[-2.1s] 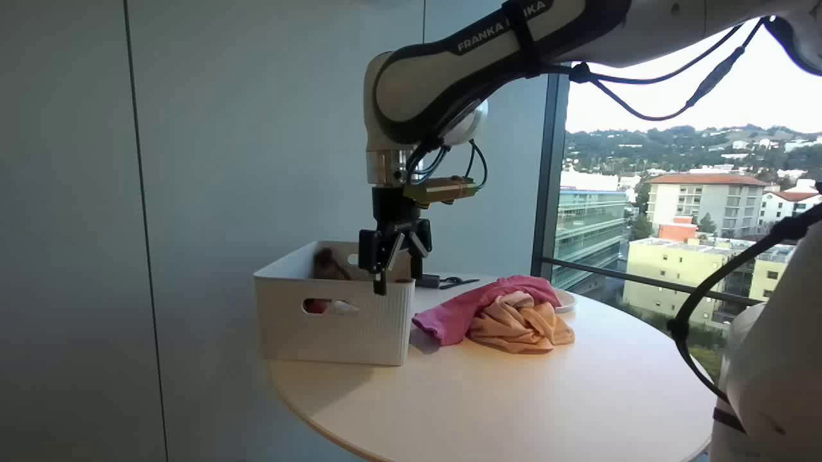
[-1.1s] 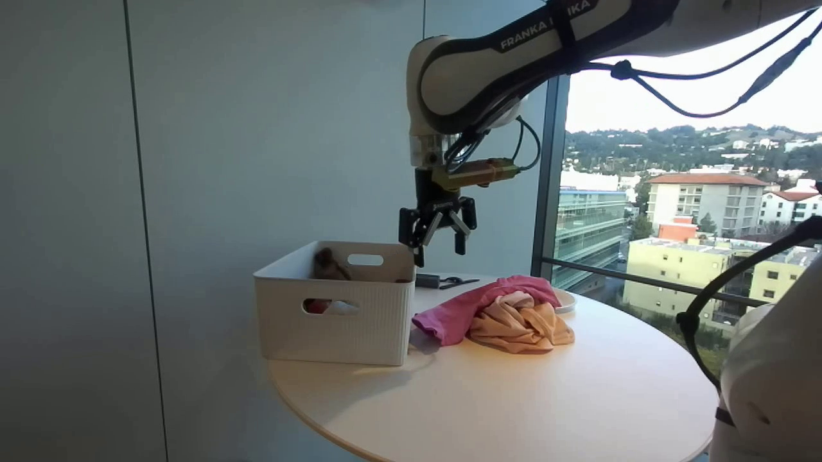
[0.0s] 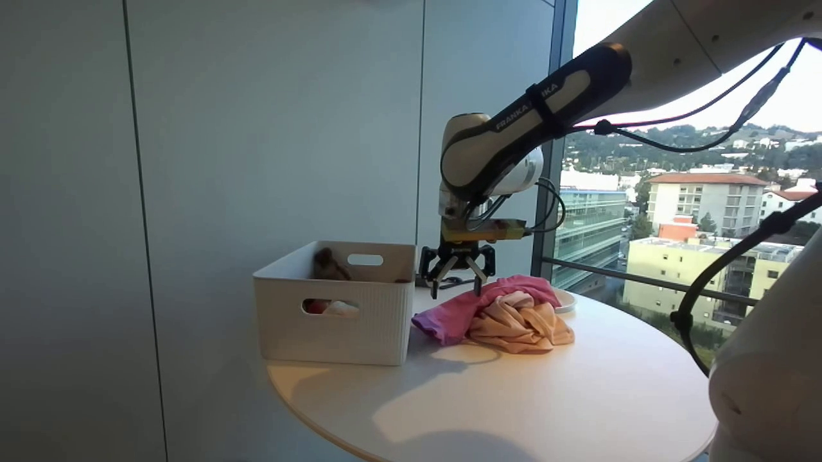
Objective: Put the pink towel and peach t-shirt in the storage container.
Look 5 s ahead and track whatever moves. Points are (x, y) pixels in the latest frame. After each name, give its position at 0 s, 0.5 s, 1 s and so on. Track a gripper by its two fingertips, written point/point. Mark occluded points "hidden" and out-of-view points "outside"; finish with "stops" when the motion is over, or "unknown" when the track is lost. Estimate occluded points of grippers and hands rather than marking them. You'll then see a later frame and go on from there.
pink towel: (475, 307) (475, 307) (475, 307) (473, 308) (473, 308) (473, 308) (482, 296) (463, 272) (422, 241) (391, 232) (376, 243)
gripper: (476, 294)/(436, 297) (473, 309)/(432, 307) (471, 314)/(430, 311) (460, 326)/(424, 318) (452, 331)/(420, 325) (437, 328)/(425, 325) (440, 304)/(437, 303) (450, 236)/(446, 235) (408, 170)/(404, 168) (361, 146)/(356, 144) (337, 193)/(333, 190)

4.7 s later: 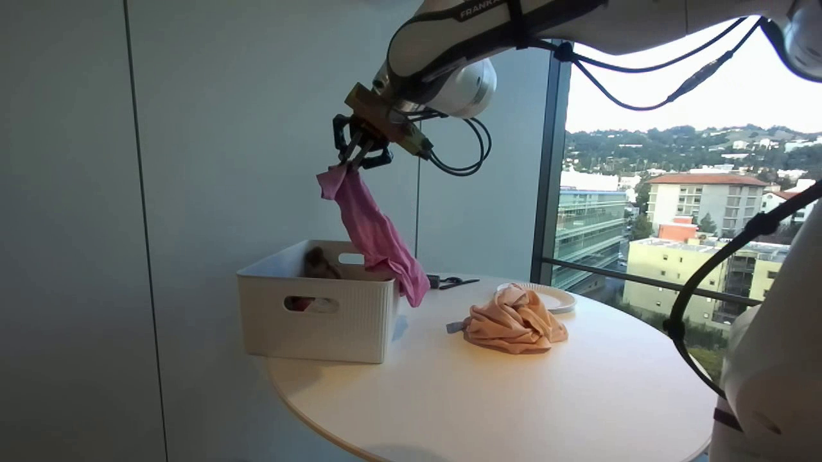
pink towel: (379, 237) (374, 247) (366, 240) (348, 240) (306, 246) (289, 250) (271, 246) (255, 282) (249, 305) stops
gripper: (345, 170)/(341, 167) (333, 197)/(328, 194) (314, 187)/(310, 185) (290, 189)/(286, 188) (262, 190)/(258, 189) (255, 202)/(252, 202) (226, 189)/(223, 189) (212, 203)/(202, 200) (241, 197)/(218, 189) (310, 188)/(283, 184) (388, 189)/(360, 190)

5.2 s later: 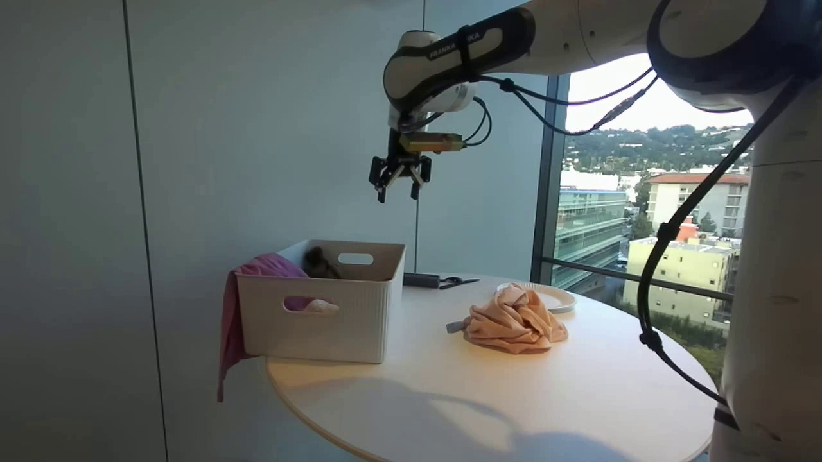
gripper: (413, 198)/(383, 201) (485, 237)/(448, 248) (572, 315)/(523, 328) (579, 329)/(530, 334) (534, 284)/(490, 280) (518, 302)/(477, 291) (506, 312)/(474, 304) (503, 314)/(484, 312) (527, 313)/(486, 312) (517, 319)/(496, 320) (499, 316)/(496, 316)

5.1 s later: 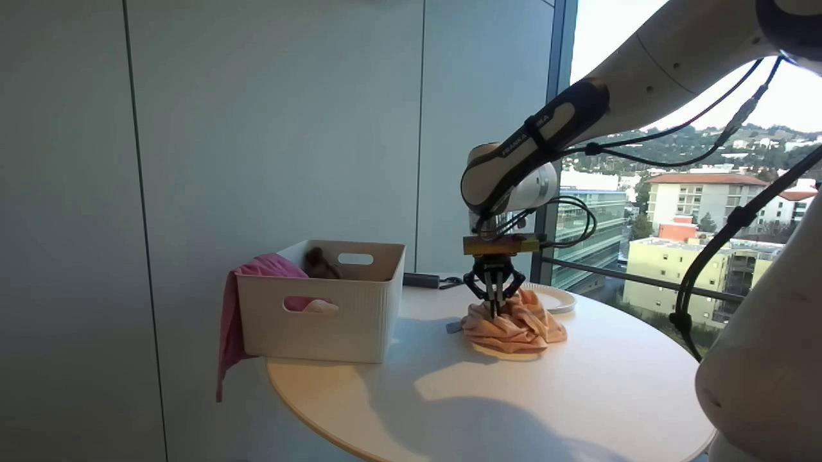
peach t-shirt: (514, 323) (501, 302) (470, 232) (419, 181) (390, 214) (401, 237) (419, 240) (407, 244) (408, 266) stops
gripper: (498, 316)/(495, 316) (492, 267)/(489, 267) (480, 180)/(477, 180) (422, 125)/(418, 124) (384, 183)/(380, 183) (433, 192)/(431, 193) (422, 202)/(419, 203) (396, 207)/(393, 207) (392, 243)/(389, 242) (394, 259)/(391, 258) (403, 255)/(386, 249)

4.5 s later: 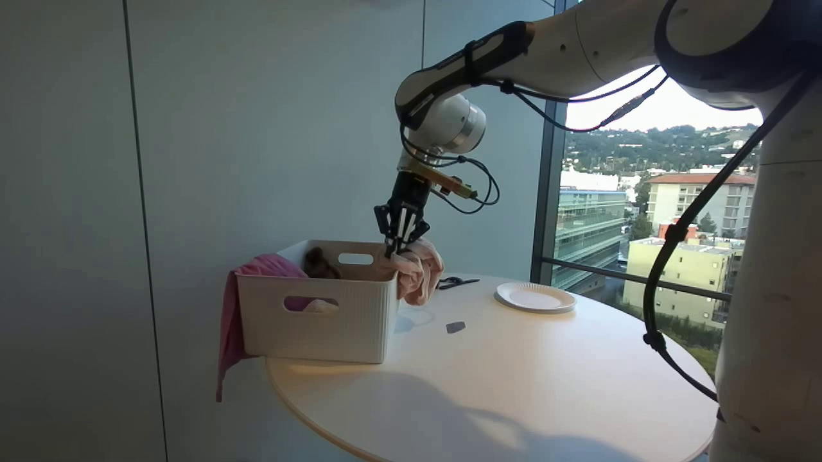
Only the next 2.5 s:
peach t-shirt: (410, 271) (410, 269) (410, 268) (400, 263) (382, 260) (370, 269)
gripper: (394, 259)/(391, 258) (405, 254)/(385, 248) (404, 244)/(392, 240) (377, 233)/(375, 231) (362, 244)/(352, 234) (386, 248)/(359, 229)

